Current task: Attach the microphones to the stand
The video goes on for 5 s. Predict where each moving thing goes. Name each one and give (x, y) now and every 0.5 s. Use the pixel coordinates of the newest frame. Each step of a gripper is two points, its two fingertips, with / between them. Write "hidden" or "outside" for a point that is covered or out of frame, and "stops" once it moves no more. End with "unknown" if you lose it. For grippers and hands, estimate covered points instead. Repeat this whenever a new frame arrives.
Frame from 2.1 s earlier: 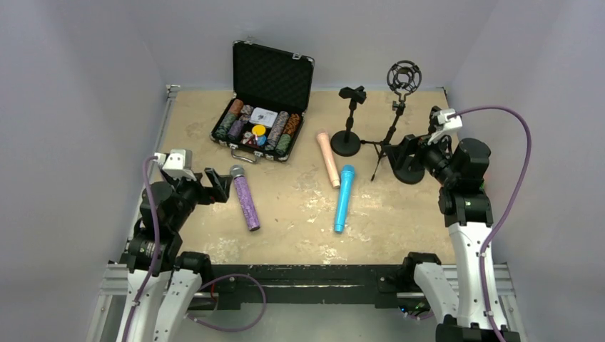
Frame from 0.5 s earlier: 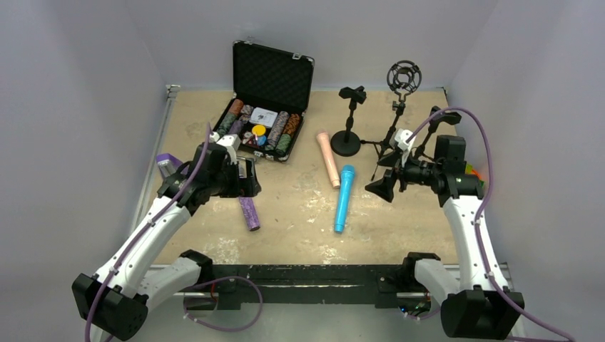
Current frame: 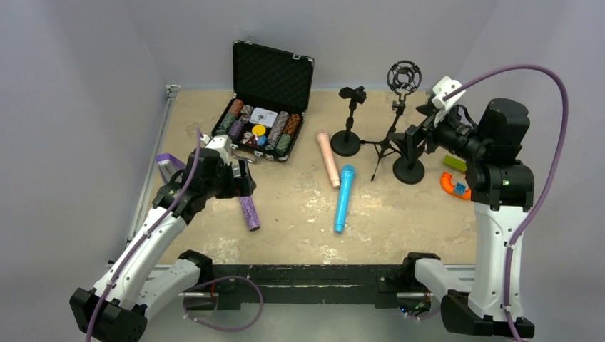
black round-base microphone stand: (348, 126) (348, 126) (348, 126) (348, 126) (341, 112) (333, 114) (311, 156) (311, 201) stops
pink microphone: (328, 159) (328, 159) (328, 159) (328, 159) (323, 159) (314, 162) stops
robot's left gripper: (227, 186)/(254, 185) (232, 185)/(258, 186) (228, 189)/(253, 190) (229, 192)/(254, 193) (229, 193)/(254, 193) (230, 192)/(255, 193) (231, 197)/(255, 196) (230, 203)/(254, 199) (232, 203)/(255, 199) (233, 196)/(258, 190) (232, 192)/(256, 187)
robot's right gripper: (390, 133)/(416, 108) (351, 124)/(359, 93) (343, 99)/(349, 70) (342, 104)/(345, 84) (345, 93)/(345, 90) (345, 88)/(346, 84) (320, 147)/(319, 142) (313, 187)/(311, 183) (305, 193)/(292, 166) (336, 188)/(333, 153) (343, 197)/(342, 169)

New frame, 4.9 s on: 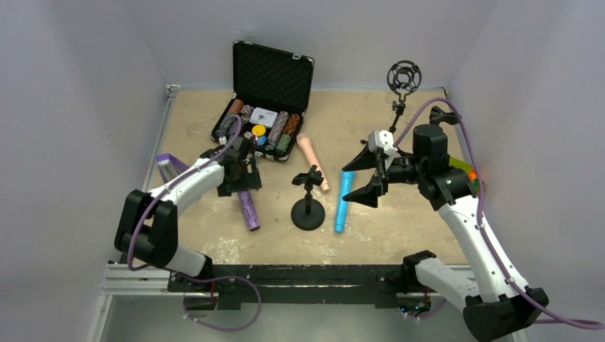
purple glitter microphone: (245, 197) (245, 197) (249, 197) (247, 196) (248, 188) (257, 168) (266, 168) (276, 169) (284, 171) stops
robot's left gripper: (231, 194)/(255, 189) (235, 189)/(254, 185) (236, 189)/(252, 185) (240, 190)/(251, 188) (242, 178)/(253, 177) (259, 160)/(267, 169) (267, 159)/(272, 172) (280, 159)/(284, 171) (286, 163)/(289, 175) stops
robot's right gripper: (343, 197)/(342, 169) (345, 196)/(344, 168) (346, 195)/(346, 166) (350, 196)/(349, 167) (354, 187)/(352, 153) (329, 183)/(322, 152) (314, 185)/(307, 158) (316, 189)/(309, 167) stops

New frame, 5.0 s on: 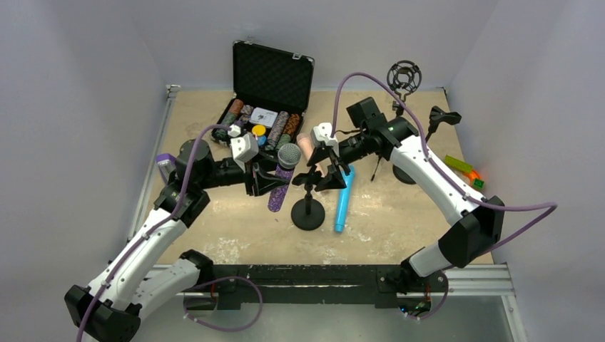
purple glitter microphone: (284, 176) (277, 179) (277, 177) (279, 177) (281, 179) (281, 179) (282, 178) (283, 176) (284, 176) (273, 177) (265, 186)
robot's left gripper: (286, 167)/(289, 180) (279, 170)/(282, 183) (279, 168)/(282, 181) (281, 167)/(285, 179) (275, 168)/(282, 190) (279, 181)/(286, 203) (287, 178)/(293, 202) (293, 182)/(295, 201) (293, 190)/(293, 201) (274, 187)/(279, 199) (263, 198)/(268, 210)
robot's right gripper: (315, 189)/(308, 166) (308, 171)/(297, 139) (285, 176)/(274, 148) (277, 173)/(269, 153) (275, 171)/(269, 155) (275, 171)/(269, 155) (275, 170)/(268, 154) (275, 168)/(269, 153) (279, 165)/(273, 150) (299, 174)/(286, 144) (307, 197)/(290, 169)

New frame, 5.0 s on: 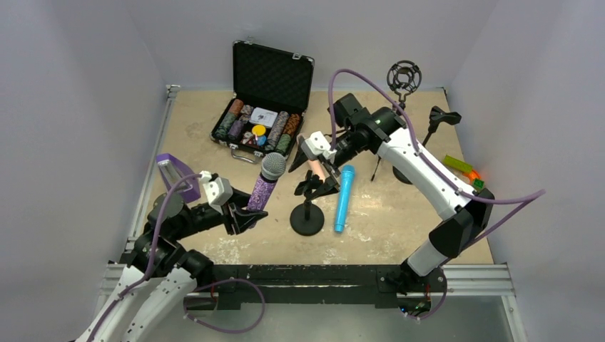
purple glitter microphone: (265, 187) (268, 184) (276, 173) (285, 167) (286, 163) (287, 161) (290, 161) (289, 164) (291, 167) (293, 171) (293, 177)
robot's left gripper: (262, 199)/(267, 211) (261, 200)/(266, 212) (270, 187)/(275, 200) (276, 180)/(281, 192) (275, 173)/(280, 186) (279, 172)/(284, 184) (287, 170)/(291, 182) (288, 174)/(292, 186) (288, 180)/(292, 191) (287, 179)/(291, 191) (274, 165)/(286, 194)
robot's right gripper: (306, 199)/(289, 172) (297, 185)/(295, 179) (299, 186)/(295, 157) (313, 189)/(305, 159) (310, 190)/(304, 166) (307, 182)/(305, 174) (309, 183)/(306, 173) (309, 190)/(304, 172) (307, 184)/(305, 177) (310, 197)/(302, 175) (314, 200)/(304, 175)

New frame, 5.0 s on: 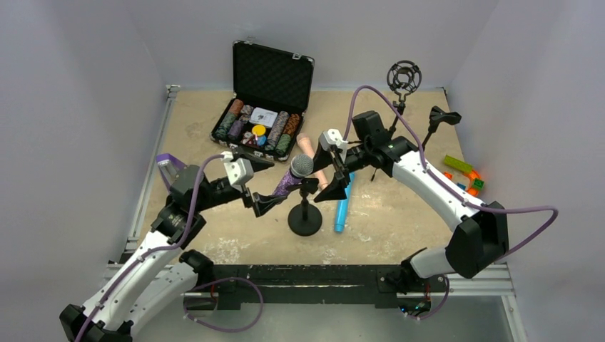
black round-base microphone stand: (305, 209) (305, 209) (293, 203) (248, 167) (205, 129) (192, 124) (188, 128) stops
purple glitter microphone: (293, 178) (293, 178) (282, 172) (236, 131) (190, 91) (176, 89) (171, 98) (167, 104) (163, 105) stops
robot's left gripper: (275, 165)/(287, 195) (296, 165)/(299, 194) (294, 170)/(297, 186) (232, 125)/(247, 134) (183, 80)/(201, 83) (161, 78)/(179, 78) (164, 86)/(181, 87) (146, 92)/(176, 90) (126, 100)/(161, 93) (161, 130)/(193, 124) (221, 160)/(243, 165)
robot's right gripper: (314, 200)/(304, 175) (315, 202)/(304, 177) (318, 201)/(307, 175) (329, 190)/(321, 160) (329, 191)/(321, 161) (329, 191)/(320, 162) (329, 192)/(320, 162) (328, 192)/(320, 163) (329, 190)/(322, 161) (341, 183)/(340, 151) (376, 141)/(398, 120)

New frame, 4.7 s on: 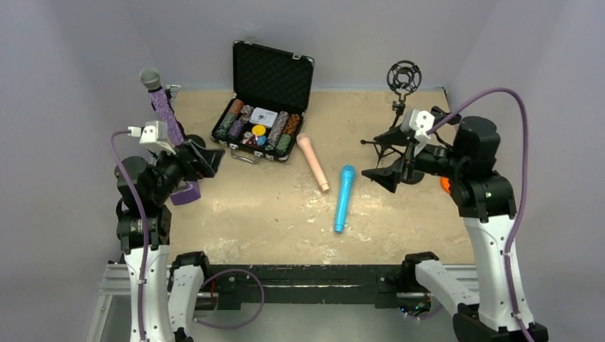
pink microphone: (313, 162) (313, 162) (313, 162) (313, 162) (313, 163) (312, 162) (310, 150) (324, 143) (337, 144) (338, 142) (339, 134)
robot's left gripper: (198, 150)/(223, 149) (233, 171)/(253, 174) (265, 180)/(288, 179) (301, 163)/(319, 160) (307, 172)/(324, 170) (312, 179)/(321, 178) (301, 177)/(309, 178) (322, 164)/(326, 171) (335, 166)/(338, 174) (335, 166)/(338, 174) (294, 151)/(309, 174)
robot's right gripper: (362, 169)/(374, 137) (382, 120)/(408, 108) (370, 141)/(388, 121) (365, 155)/(382, 136) (364, 159)/(379, 140) (363, 162)/(378, 141) (363, 168)/(374, 145) (345, 163)/(352, 139) (333, 142)/(337, 126) (328, 136)/(329, 129) (359, 90)/(363, 81)

